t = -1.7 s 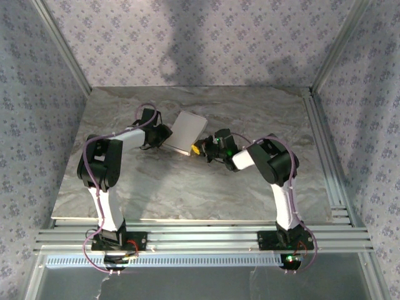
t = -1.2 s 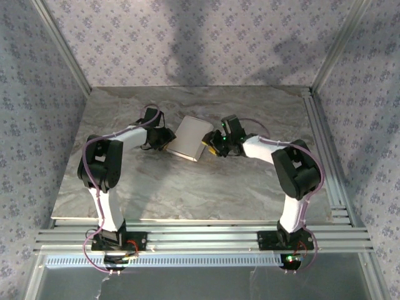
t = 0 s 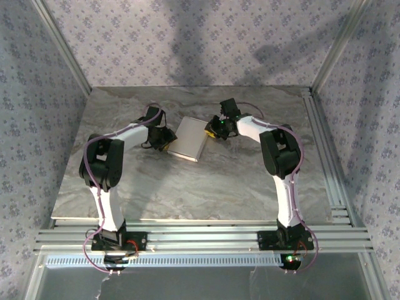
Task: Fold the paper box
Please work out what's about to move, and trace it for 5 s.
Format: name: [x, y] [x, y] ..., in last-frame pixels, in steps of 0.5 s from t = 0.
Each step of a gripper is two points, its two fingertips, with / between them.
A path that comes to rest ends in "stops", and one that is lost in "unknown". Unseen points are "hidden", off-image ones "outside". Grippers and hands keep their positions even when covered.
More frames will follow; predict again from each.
robot's right gripper: [206, 131]/[208, 133] [205, 129]/[206, 129] [205, 129]/[205, 129] [205, 130]/[205, 130] [206, 136]/[209, 141] [205, 140]/[207, 142] [204, 136]/[204, 137] [203, 132]/[203, 132] [200, 147]/[205, 153] [198, 156]/[202, 160] [197, 154]/[197, 154]

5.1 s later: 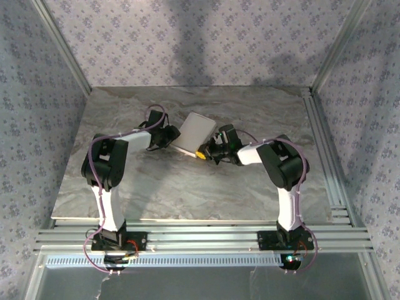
white paper box: [193, 134] [187, 129] [193, 133] [196, 135] [196, 135] [195, 136] [193, 138] [190, 140] [183, 141] stops
robot's left gripper: [173, 142]/[178, 137] [168, 139]/[173, 133] [173, 143]/[179, 138] [177, 145]/[182, 140] [178, 145]/[183, 141] [178, 145]/[183, 141] [177, 145]/[183, 140] [158, 141]/[173, 132] [148, 142]/[164, 132] [151, 150]/[169, 140] [112, 155]/[135, 146]
robot's right gripper: [196, 153]/[196, 153] [192, 146]/[192, 146] [198, 147]/[201, 152] [209, 126]/[214, 131] [210, 131]/[215, 135] [209, 131]/[209, 131] [209, 130]/[209, 131] [205, 143]/[205, 143] [197, 141]/[198, 150] [235, 119]/[246, 133] [267, 148]/[290, 152]

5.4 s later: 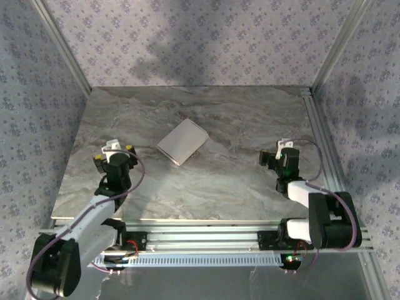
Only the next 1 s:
robot's left gripper: [102, 155]/[126, 148] [102, 153]/[124, 146] [106, 148]/[127, 143]
robot's right gripper: [265, 152]/[287, 153] [266, 146]/[287, 147] [266, 142]/[287, 143]

